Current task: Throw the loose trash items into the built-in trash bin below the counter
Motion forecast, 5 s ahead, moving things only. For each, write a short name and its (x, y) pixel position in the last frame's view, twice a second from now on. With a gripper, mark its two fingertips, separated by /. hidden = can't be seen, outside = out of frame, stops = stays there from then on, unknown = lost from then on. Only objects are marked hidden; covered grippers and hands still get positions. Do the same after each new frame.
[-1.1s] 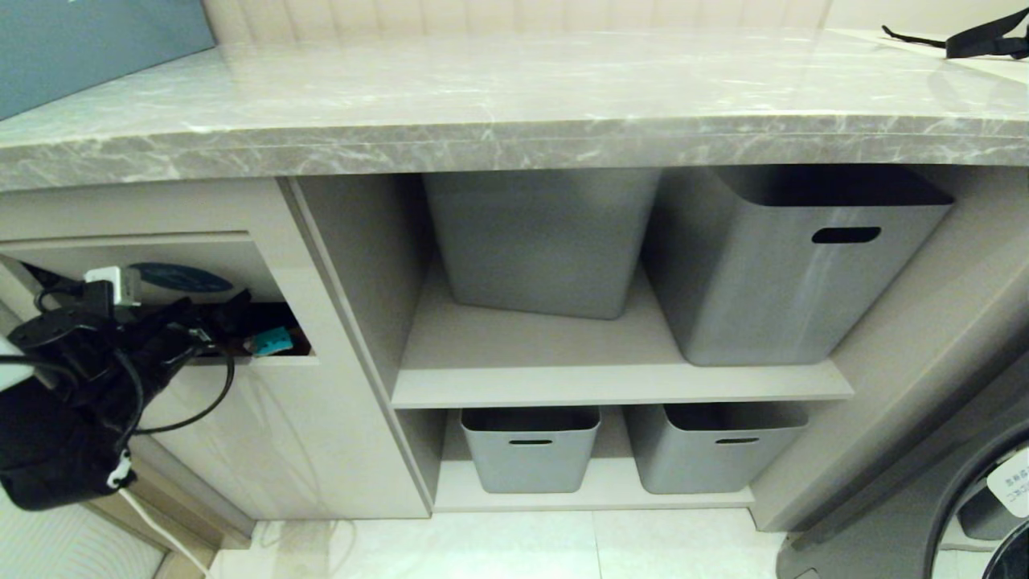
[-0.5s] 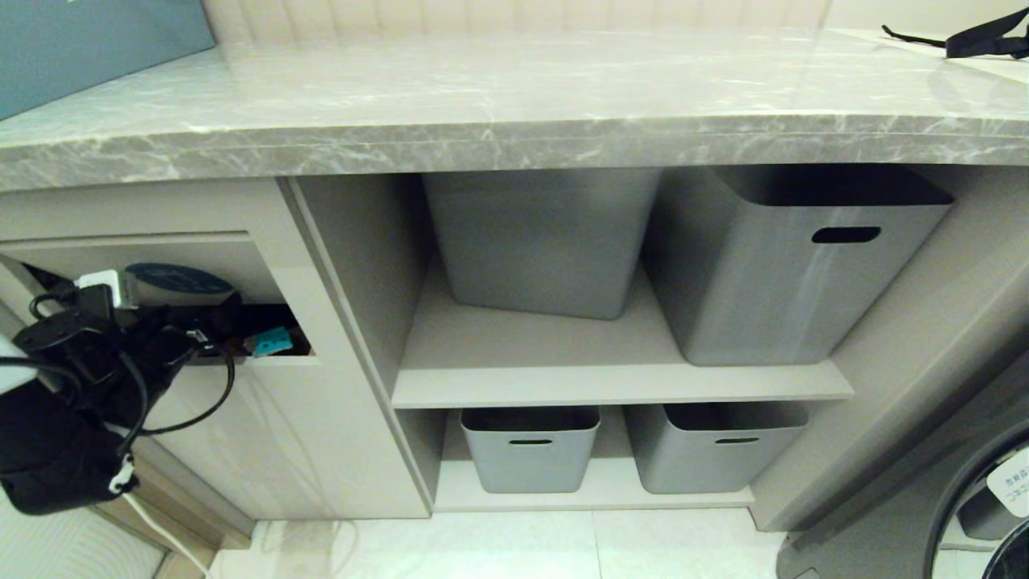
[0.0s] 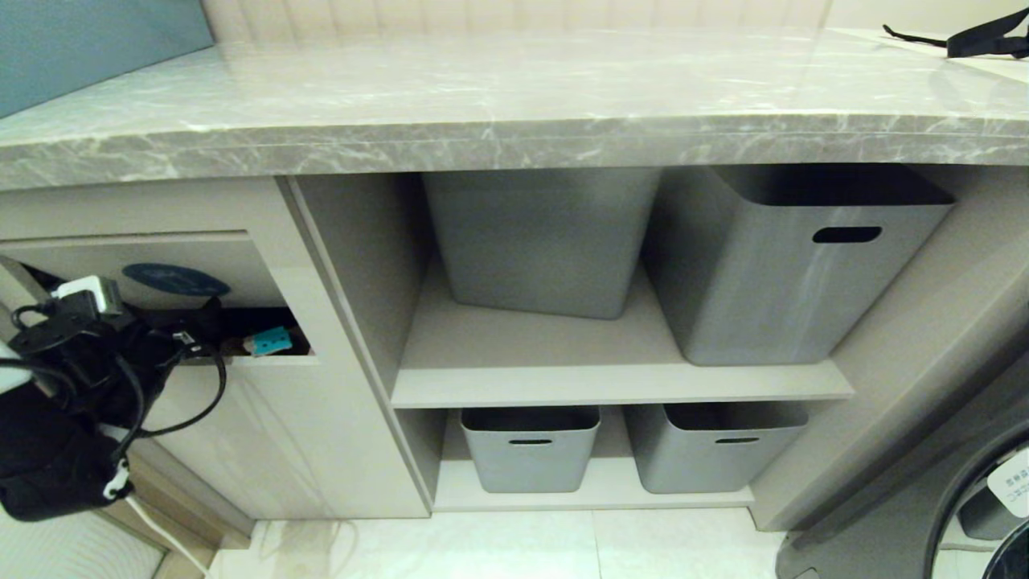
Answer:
trash bin flap with blue sticker: (175, 277) (170, 285) (165, 293) stops
robot's left gripper: (129, 312)/(209, 290) (121, 317)/(197, 287) (103, 356)/(184, 321) (35, 384)/(124, 336) (107, 375)/(141, 368) (108, 520)/(111, 522) outside outside outside outside outside

